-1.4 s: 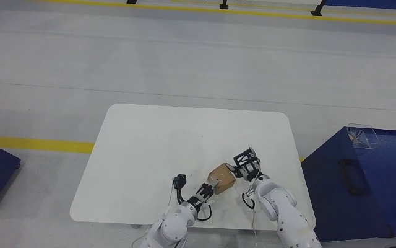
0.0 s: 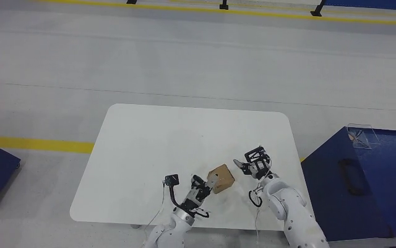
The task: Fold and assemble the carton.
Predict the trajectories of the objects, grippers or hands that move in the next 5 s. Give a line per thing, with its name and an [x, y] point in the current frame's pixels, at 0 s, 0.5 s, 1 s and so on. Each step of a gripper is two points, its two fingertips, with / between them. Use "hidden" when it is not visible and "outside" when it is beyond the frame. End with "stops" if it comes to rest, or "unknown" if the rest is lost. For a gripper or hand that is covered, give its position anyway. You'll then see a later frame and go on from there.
small brown cardboard carton: [221, 179] [218, 180] [214, 181] [211, 183] [219, 183] [225, 183] [220, 185] [215, 188] [215, 185] [216, 182] [210, 180]
robot's left gripper: [201, 176]/[217, 175] [195, 176]/[222, 191] [195, 181]/[221, 202] [198, 178]/[221, 196] [206, 183]/[219, 191] [214, 183]/[215, 183] [199, 184]/[223, 205] [200, 182]/[226, 204] [200, 181]/[225, 201] [206, 180]/[219, 186] [194, 185]/[208, 175]
robot's right gripper: [232, 162]/[260, 148] [216, 166]/[240, 148] [205, 167]/[228, 148] [205, 168]/[228, 150] [215, 157]/[240, 143] [227, 152]/[254, 141] [229, 172]/[251, 154] [211, 174]/[232, 153] [212, 173]/[234, 153] [223, 160]/[248, 146] [228, 158]/[253, 146]

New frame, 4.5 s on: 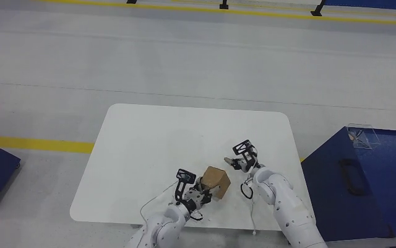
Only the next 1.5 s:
robot's left gripper: [206, 180]/[219, 186] [194, 185]/[208, 175] [201, 166]/[225, 177] [213, 173]/[213, 173]

